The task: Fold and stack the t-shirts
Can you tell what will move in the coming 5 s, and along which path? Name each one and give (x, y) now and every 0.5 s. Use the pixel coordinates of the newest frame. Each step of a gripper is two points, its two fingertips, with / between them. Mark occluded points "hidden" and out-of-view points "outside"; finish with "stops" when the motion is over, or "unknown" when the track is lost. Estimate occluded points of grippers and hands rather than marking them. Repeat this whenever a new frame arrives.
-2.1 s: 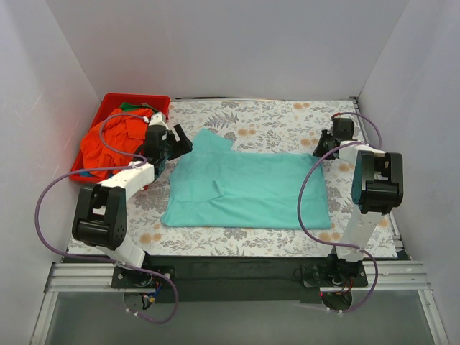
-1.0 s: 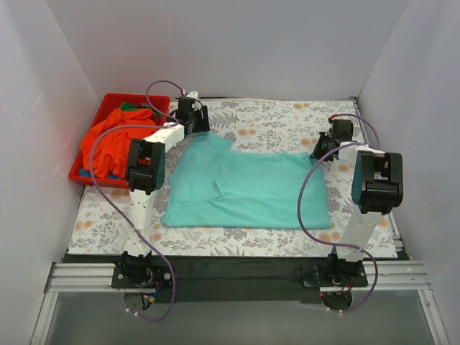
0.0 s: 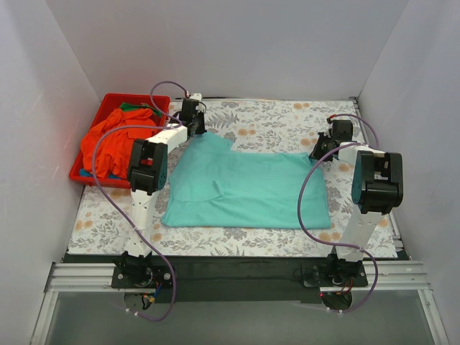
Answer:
teal t-shirt: (244, 186) (244, 177) (242, 163) (244, 168) (245, 175) stops
robot's left gripper: (207, 128)/(207, 128) (208, 118)/(208, 118) (206, 100)/(206, 100) (201, 125)/(201, 125) (196, 152)/(196, 152) (192, 148)/(192, 148) (189, 156)/(189, 156) (182, 167)/(186, 158) (203, 173)/(208, 164) (203, 174)/(208, 165) (201, 176)/(207, 167)
robot's right gripper: (311, 155)/(311, 155) (312, 143)/(312, 143) (312, 127)/(312, 127) (312, 136)/(312, 136) (313, 156)/(313, 156) (316, 154)/(316, 154) (316, 161)/(316, 161) (315, 160)/(323, 163) (296, 157)/(303, 158) (293, 166)/(300, 167) (292, 170)/(299, 171)

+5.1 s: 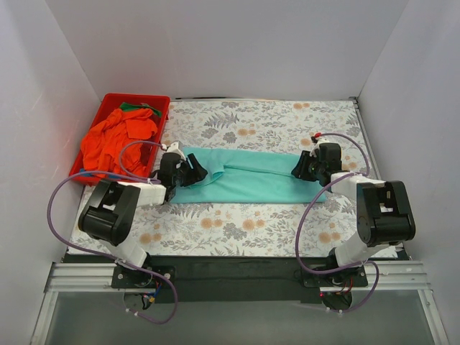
teal t-shirt: (245, 176) (247, 173) (246, 168) (242, 166) (236, 170) (234, 173) (234, 174) (234, 176) stops
robot's left gripper: (201, 177)/(207, 167) (201, 170)/(206, 161) (202, 154)/(208, 144) (209, 137)/(215, 128) (218, 133)/(223, 124) (226, 131)/(232, 123) (229, 130)/(235, 121) (235, 130)/(243, 121) (222, 136)/(231, 127) (216, 189)/(226, 180) (209, 205)/(220, 196)
robot's right gripper: (292, 171)/(299, 172) (293, 174)/(300, 175) (288, 177)/(295, 178) (273, 189)/(279, 189) (248, 202)/(255, 201) (234, 211)/(240, 209) (234, 218)/(241, 216) (249, 218)/(259, 215) (258, 229)/(268, 226) (258, 232)/(266, 229) (265, 234)/(267, 233)

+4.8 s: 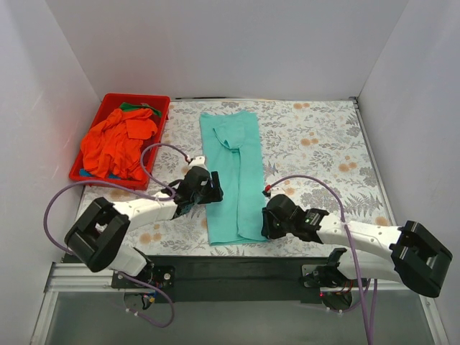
teal t-shirt: (234, 178) (235, 179) (235, 179) (235, 179) (235, 179) (235, 179) (234, 173) (232, 165) (232, 156) (232, 150) (233, 146)
robot's left gripper: (213, 197)/(223, 187) (205, 216)/(215, 207) (212, 227)/(217, 221) (216, 240)/(220, 237) (217, 239)/(217, 239) (217, 235)/(217, 235) (214, 223)/(214, 223) (216, 205)/(216, 205) (215, 187)/(215, 187) (213, 160)/(213, 160) (213, 147)/(213, 147)
robot's right gripper: (262, 232)/(265, 232) (266, 234)/(267, 233) (266, 233)/(268, 232) (267, 232)/(269, 231) (269, 233)/(271, 232) (270, 233)/(271, 233) (266, 221)/(267, 221) (261, 205)/(261, 205) (264, 183)/(264, 183) (263, 157)/(263, 157) (258, 142)/(258, 142)

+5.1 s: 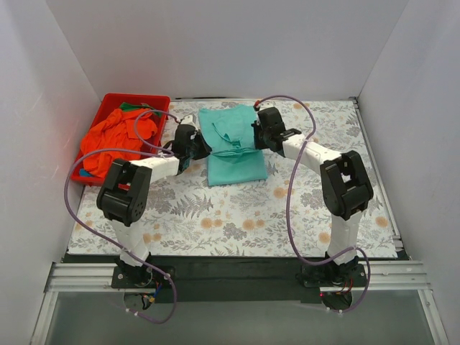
teal t-shirt: (233, 145) (231, 143) (231, 142) (231, 142) (231, 142) (231, 142) (231, 142) (231, 143) (231, 150) (235, 160) (238, 165)
robot's left gripper: (213, 147)/(213, 147) (210, 144)/(210, 144) (200, 147)/(207, 135) (204, 160)/(212, 148) (208, 174)/(216, 162) (208, 174)/(216, 164) (212, 176)/(217, 169) (215, 176)/(215, 176) (213, 178)/(213, 178) (217, 178)/(217, 178) (219, 183)/(219, 183)
robot's right gripper: (257, 141)/(257, 141) (255, 136)/(255, 136) (244, 131)/(260, 127) (248, 148)/(264, 144) (258, 168)/(270, 166) (259, 167)/(266, 166) (260, 170)/(265, 169) (260, 170)/(263, 169) (265, 176)/(265, 176) (272, 175)/(272, 175) (278, 176)/(278, 176)

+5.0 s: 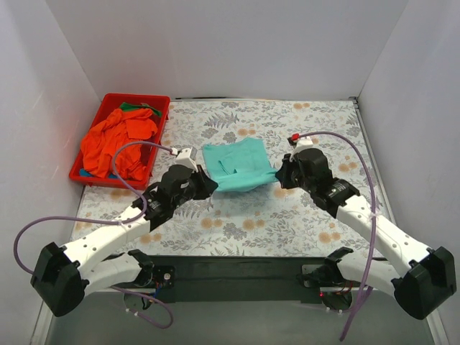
teal t-shirt: (238, 165) (238, 162) (238, 155) (242, 159) (246, 169) (247, 168) (245, 159) (245, 154) stops
robot's left gripper: (220, 183)/(220, 183) (220, 174)/(220, 174) (222, 166)/(222, 166) (222, 172)/(222, 172) (225, 177)/(225, 177) (221, 165)/(221, 165) (216, 148)/(216, 148) (218, 138)/(218, 138) (216, 134)/(222, 120) (211, 151)/(219, 139) (216, 155)/(221, 148)
robot's right gripper: (277, 174)/(277, 174) (271, 155)/(271, 155) (269, 146)/(269, 146) (277, 156)/(277, 156) (277, 161)/(277, 161) (270, 146)/(270, 146) (264, 131)/(264, 131) (265, 130)/(265, 130) (256, 123)/(277, 121) (262, 135)/(281, 134) (265, 146)/(280, 148)

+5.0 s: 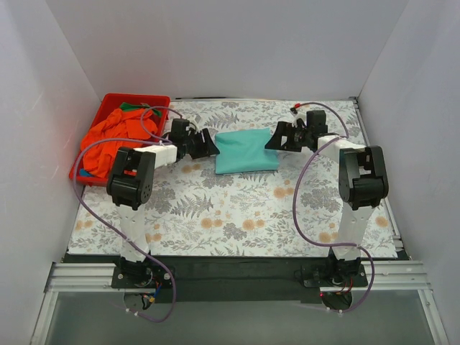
teal t-shirt: (246, 152) (247, 151) (249, 151) (256, 147) (278, 133) (306, 128) (325, 119) (328, 119) (332, 120) stops
robot's left gripper: (215, 155)/(221, 147) (224, 153)/(225, 152) (226, 153)/(226, 152) (221, 157)/(230, 147) (210, 155)/(219, 144) (206, 157)/(215, 145) (205, 156)/(214, 144) (205, 156)/(214, 144) (202, 154)/(210, 142) (183, 151)/(190, 139) (175, 164)/(181, 153)
robot's right gripper: (266, 146)/(280, 147) (264, 149)/(278, 151) (264, 151)/(271, 152) (269, 151)/(269, 151) (297, 132)/(297, 132) (327, 128)/(327, 128) (348, 116)/(348, 116) (343, 110)/(367, 107) (336, 110)/(360, 111) (299, 129)/(323, 130) (288, 168)/(311, 165)

